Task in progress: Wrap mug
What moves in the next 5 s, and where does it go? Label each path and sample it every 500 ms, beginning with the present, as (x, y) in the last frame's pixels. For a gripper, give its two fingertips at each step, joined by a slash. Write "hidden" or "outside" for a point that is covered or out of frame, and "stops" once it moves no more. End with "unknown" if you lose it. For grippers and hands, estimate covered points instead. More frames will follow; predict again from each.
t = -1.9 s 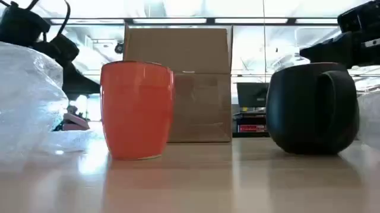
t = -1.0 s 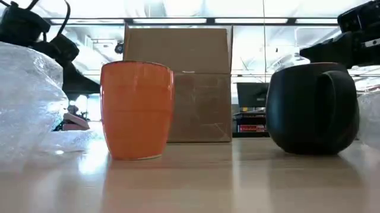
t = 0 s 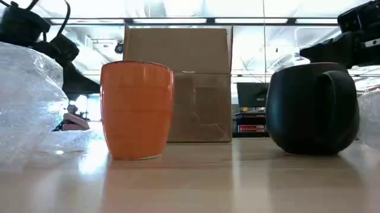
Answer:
bubble wrap sheet: (33, 106) (33, 106) (33, 106) (33, 106) (33, 105) (34, 103) (57, 83) (84, 61) (99, 50) (104, 50) (104, 53)
cardboard box: (177, 84) (177, 84) (177, 84) (177, 84) (177, 84) (177, 84) (177, 84) (168, 83) (153, 81) (150, 81) (149, 83)
left gripper: (104, 91)/(100, 92) (107, 85)/(101, 87) (96, 41)/(81, 50) (54, 43)/(67, 38) (30, 54)/(62, 40) (32, 52)/(60, 42) outside outside outside outside outside
right gripper: (300, 52)/(303, 56) (300, 52)/(303, 56) (300, 26)/(310, 59) (294, 34)/(308, 62) (288, 46)/(303, 64) (283, 47)/(299, 64) (257, 24)/(277, 46) (219, 20)/(243, 36) (187, 41)/(211, 41) (184, 41)/(218, 47) (191, 69)/(203, 68)

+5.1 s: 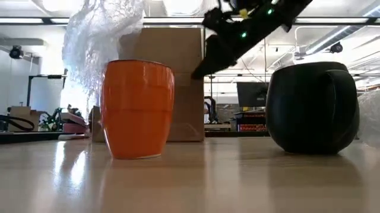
bubble wrap sheet: (104, 53) (104, 51) (109, 46) (122, 33) (147, 50) (160, 72) (160, 83) (157, 92) (147, 95) (135, 92) (130, 86)
left gripper: outside outside outside outside outside outside outside (29, 49)/(48, 35) (23, 92)/(46, 78) (10, 74)/(25, 64) (16, 40)/(23, 35)
right gripper: (192, 77)/(199, 73) (186, 7)/(222, 34) (166, 1)/(206, 27) (174, 6)/(190, 15) (210, 5)/(216, 7) (235, 15)/(240, 16) (241, 35)/(245, 36) (245, 52)/(250, 52) (245, 52)/(251, 53) (242, 45)/(247, 49) (223, 36)/(227, 41)

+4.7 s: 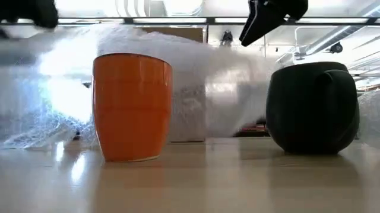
bubble wrap sheet: (131, 89) (130, 85) (128, 83) (126, 85) (123, 89) (119, 96) (119, 106) (126, 114) (130, 117) (132, 119) (133, 119)
black mug: (312, 108) (312, 108) (312, 108) (312, 108) (312, 108) (312, 108) (314, 108) (318, 107) (321, 107) (335, 102) (355, 97)
left gripper: (3, 50)/(12, 44) (25, 32)/(30, 29) (36, 25)/(41, 22) (36, 34)/(41, 31) (35, 48)/(39, 46) (21, 65)/(25, 63) (4, 65)/(8, 63) (13, 58)/(19, 56) (29, 92)/(34, 90) (40, 114)/(45, 112) (43, 116)/(48, 114)
right gripper: (240, 40)/(245, 46) (212, 34)/(216, 38) (205, 68)/(209, 71) (228, 80)/(235, 81) (260, 60)/(271, 55) (284, 61)/(297, 57) (293, 83)/(305, 86) (294, 88)/(307, 91) (290, 85)/(302, 88) (299, 86)/(311, 87) (315, 84)/(333, 83)

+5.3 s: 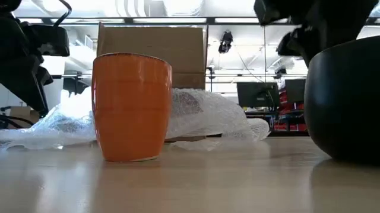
bubble wrap sheet: (133, 120) (133, 120) (143, 124) (151, 126) (148, 122) (144, 118) (150, 113) (157, 124) (162, 127) (160, 131) (159, 131)
left gripper: (43, 116)/(48, 114) (55, 110)/(59, 108) (45, 128)/(52, 126) (37, 143)/(46, 141) (37, 143)/(45, 140) (37, 142)/(44, 140) (37, 142)/(44, 139) (39, 143)/(45, 140) (41, 144)/(47, 142) (38, 111)/(42, 109) (50, 111)/(54, 110)
right gripper: (315, 77)/(338, 74) (224, 89)/(229, 91) (251, 103)/(257, 103) (270, 111)/(276, 110) (253, 99)/(260, 99) (237, 87)/(244, 88) (216, 88)/(224, 90) (251, 122)/(258, 123) (242, 106)/(247, 107) (285, 123)/(292, 124) (247, 116)/(265, 123)

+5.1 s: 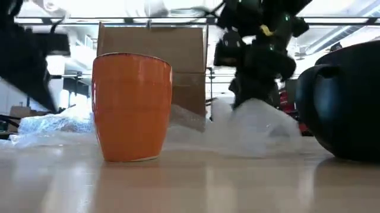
bubble wrap sheet: (159, 131) (158, 133) (157, 135) (157, 135) (157, 135) (157, 135) (156, 135) (154, 136) (151, 134) stops
black mug: (354, 102) (362, 103) (369, 104) (366, 82) (362, 61) (333, 40) (242, 45) (178, 70) (134, 86) (109, 104) (96, 108)
left gripper: (53, 114)/(58, 112) (57, 95)/(61, 93) (61, 76)/(65, 74) (41, 102)/(52, 92) (21, 128)/(38, 111) (4, 139)/(28, 121) (7, 132)/(40, 114) (15, 154)/(56, 117) (21, 85)/(58, 59) (31, 79)/(52, 59) (36, 82)/(52, 60)
right gripper: (235, 112)/(255, 121) (259, 68)/(278, 74) (284, 24)/(302, 26) (312, 16)/(329, 18) (340, 9)/(355, 10) (336, 3)/(352, 3) (243, 28)/(260, 30) (173, 71)/(189, 74) (132, 80)/(150, 83) (113, 92)/(129, 95) (124, 76)/(146, 73)

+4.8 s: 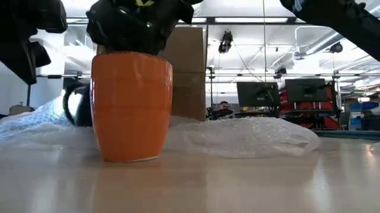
bubble wrap sheet: (151, 134) (151, 135) (151, 135) (150, 135) (138, 122) (114, 106) (105, 113) stops
black mug: (100, 106) (90, 111) (90, 111) (90, 111) (91, 111) (102, 112) (112, 114) stops
left gripper: (33, 85)/(50, 62) (42, 78)/(53, 58) (53, 76)/(58, 56) (54, 85)/(58, 59) (58, 95)/(62, 75) (73, 105)/(77, 101) (93, 78)/(79, 74) (102, 76)/(85, 72) (107, 80)/(91, 76) (113, 66)/(90, 64) (115, 51)/(85, 53)
right gripper: (107, 92)/(126, 93) (150, 53)/(177, 43) (238, 83)/(242, 82) (256, 111)/(262, 110) (237, 98)/(245, 100) (172, 46)/(180, 50) (144, 56)/(152, 60) (145, 69)/(153, 72) (150, 70)/(159, 73) (153, 71)/(162, 73) (153, 70)/(162, 72)

